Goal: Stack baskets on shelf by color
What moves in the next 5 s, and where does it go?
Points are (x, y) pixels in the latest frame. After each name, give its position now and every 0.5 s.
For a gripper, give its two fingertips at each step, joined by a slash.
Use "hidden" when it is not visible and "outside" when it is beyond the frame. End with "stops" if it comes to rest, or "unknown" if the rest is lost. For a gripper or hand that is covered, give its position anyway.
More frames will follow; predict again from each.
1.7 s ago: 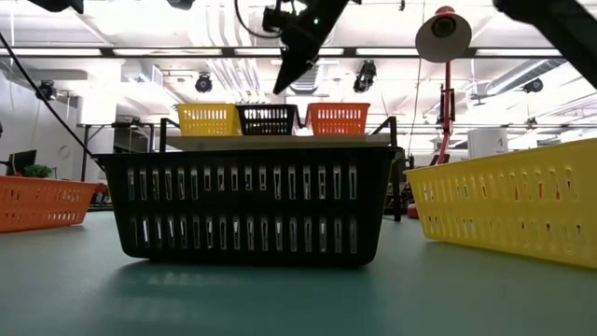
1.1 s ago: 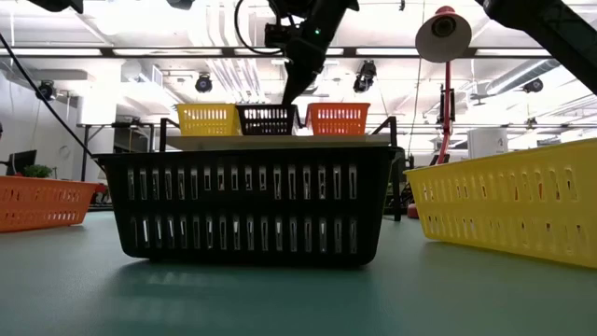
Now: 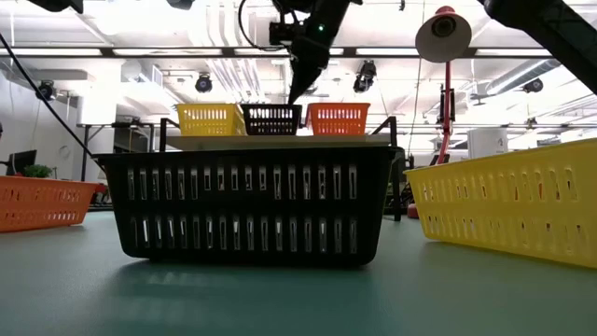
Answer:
black plastic basket: (248, 205) (248, 205) (248, 205) (248, 205) (248, 205) (248, 205) (269, 200) (276, 138) (273, 39) (278, 47) (274, 69)
robot's left gripper: outside outside outside outside (266, 11)/(266, 11) (245, 7)/(245, 7) outside outside outside outside outside
robot's right gripper: (288, 103)/(288, 103) (309, 44)/(309, 44) (344, 2)/(344, 2) (378, 48)/(378, 48) (375, 27)/(348, 37) (410, 138)/(362, 145) (380, 186)/(358, 187) (347, 109)/(346, 109) outside (282, 21)/(282, 21) (275, 53)/(275, 53)

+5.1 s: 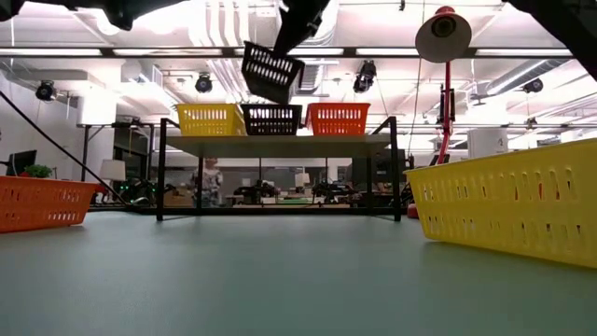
black plastic basket: (272, 73) (272, 80) (271, 100) (270, 116) stops
robot's left gripper: outside (175, 2)/(175, 2) (162, 1)/(162, 1) (163, 2)/(163, 2) (165, 4)/(165, 4) (177, 9)/(177, 9) (190, 8)/(190, 8) (217, 32)/(217, 32) (213, 38)/(213, 38) (79, 103)/(79, 103) outside
robot's right gripper: (273, 58)/(273, 59) (273, 76)/(273, 76) (272, 76)/(272, 76) (266, 72)/(267, 72) (295, 41)/(295, 41) (314, 8)/(314, 8) (360, 6)/(360, 6) outside (401, 4)/(401, 4) (417, 3)/(417, 3) (416, 9)/(416, 9)

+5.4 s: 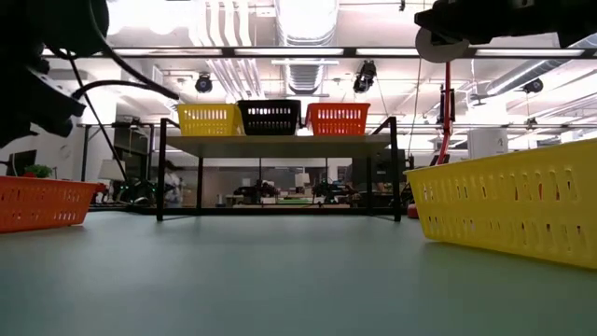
orange plastic basket: (35, 203) (35, 194) (34, 185) (143, 119) (252, 53) (320, 29) (326, 67) (331, 80) (335, 76) stops
robot's left gripper: outside outside outside (67, 41)/(67, 41) outside outside (308, 41)/(308, 41) (314, 64)/(314, 64) (322, 45)/(322, 45) (325, 57)/(325, 57) (323, 60)/(323, 60)
robot's right gripper: (417, 10)/(417, 10) (417, 10)/(417, 10) (417, 10)/(417, 10) (433, 17)/(433, 17) (449, 16)/(449, 16) (451, 23)/(451, 23) (467, 22)/(467, 22) (472, 24)/(472, 24) (468, 28)/(468, 28) stops

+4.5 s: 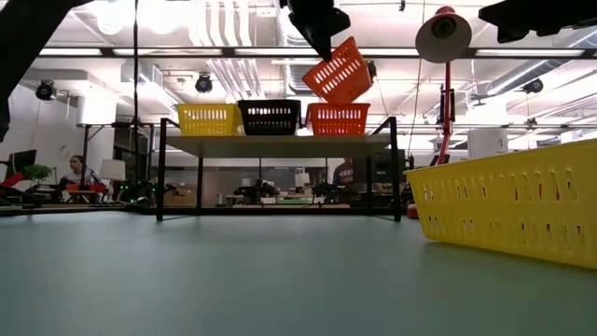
orange plastic basket: (339, 73) (337, 75) (336, 90) (335, 114) stops
robot's left gripper: (325, 57)/(325, 57) (323, 60)/(323, 60) (323, 62)/(323, 62) (320, 62)/(324, 65) (355, 57)/(355, 56) (344, 29)/(343, 26) (171, 1)/outside outside outside outside outside
robot's right gripper: (468, 28)/(468, 28) (468, 28)/(468, 28) (468, 28)/(468, 28) (468, 28)/(468, 28) (468, 28)/(468, 28) (467, 26)/(467, 26) (460, 23)/(460, 23) (455, 26)/(455, 26) stops

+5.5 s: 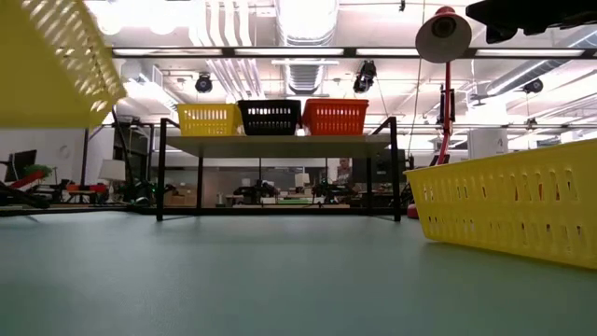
yellow plastic basket: (39, 61) (233, 2) (233, 25) (217, 66) (208, 91) (205, 104) (206, 109) stops
robot's left gripper: outside outside (222, 9)/(222, 9) (213, 64)/(213, 64) (202, 92)/(202, 92) (203, 105)/(203, 105) (208, 108)/(205, 108) (204, 92)/(200, 92) (221, 37)/(219, 35) (244, 11)/(243, 10) outside
robot's right gripper: (455, 27)/(455, 27) (455, 27)/(455, 27) (455, 27)/(455, 27) (455, 28)/(455, 28) (455, 29)/(455, 29) (455, 29)/(455, 29) (455, 29)/(455, 29) (455, 29)/(455, 29) (455, 31)/(455, 31) (449, 41)/(449, 41) (436, 56)/(436, 56)

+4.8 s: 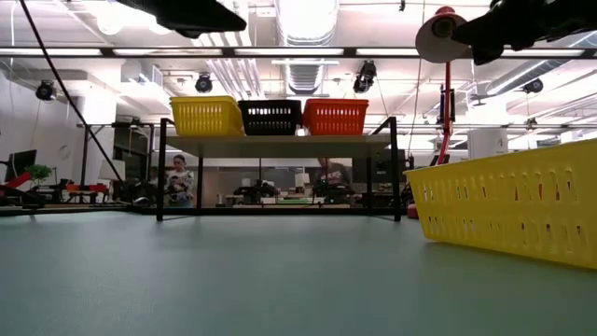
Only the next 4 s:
yellow plastic basket: (519, 203) (519, 203) (519, 203) (519, 203) (519, 203) (519, 203) (518, 203) (511, 186) (456, 114)
robot's left gripper: (249, 19)/(249, 18) outside outside outside outside outside outside outside outside
robot's right gripper: (442, 51)/(442, 51) (435, 48)/(435, 48) outside outside outside outside outside outside (540, 62)/(540, 62)

